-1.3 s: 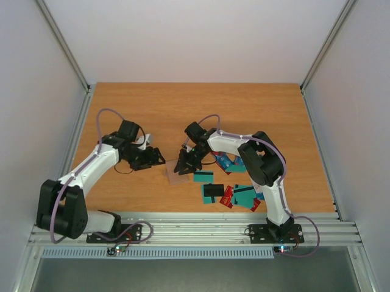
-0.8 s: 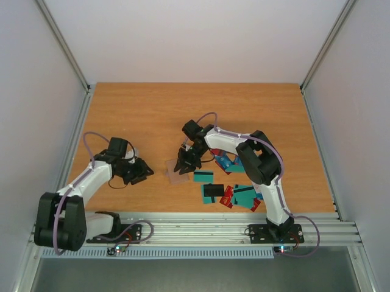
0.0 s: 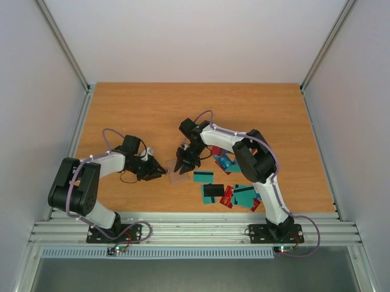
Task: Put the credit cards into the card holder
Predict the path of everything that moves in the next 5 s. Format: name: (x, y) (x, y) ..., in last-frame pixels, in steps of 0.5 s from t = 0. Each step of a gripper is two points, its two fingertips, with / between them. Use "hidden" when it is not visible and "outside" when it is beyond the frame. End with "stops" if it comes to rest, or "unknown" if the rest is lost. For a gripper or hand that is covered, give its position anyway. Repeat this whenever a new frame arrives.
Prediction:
robot's left gripper: (161, 175)/(165, 172) (165, 173)/(169, 171) (168, 173)/(172, 170) (170, 171)/(174, 169) (172, 170)/(176, 168) (173, 170)/(176, 168) (173, 170)/(176, 168) (172, 170)/(177, 167) (168, 171)/(175, 169) (171, 172)/(177, 169) (173, 172)/(179, 169)
robot's right gripper: (176, 171)/(181, 173) (176, 171)/(180, 173) (176, 171)/(180, 173) (176, 171)/(181, 173) (176, 164)/(181, 165) (179, 163)/(182, 164) (181, 167)/(182, 167) stops

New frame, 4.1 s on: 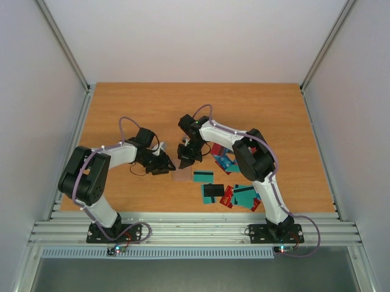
robot's left gripper: (168, 171)/(175, 169) (172, 172)/(179, 169) (173, 172)/(179, 169) (174, 172)/(178, 170) (173, 172)/(178, 170) (165, 169)/(176, 166) (147, 143)/(168, 141) (128, 126)/(152, 127) (120, 129)/(144, 131) (114, 148)/(137, 148) (117, 141)/(139, 142)
robot's right gripper: (181, 168)/(181, 168) (181, 168)/(181, 168) (181, 168)/(181, 168) (181, 168)/(181, 168) (180, 168)/(180, 168) (177, 163)/(187, 165) (184, 136)/(207, 136) (225, 118)/(252, 115) (246, 133)/(272, 131) (255, 151)/(279, 151) (251, 143)/(272, 143)

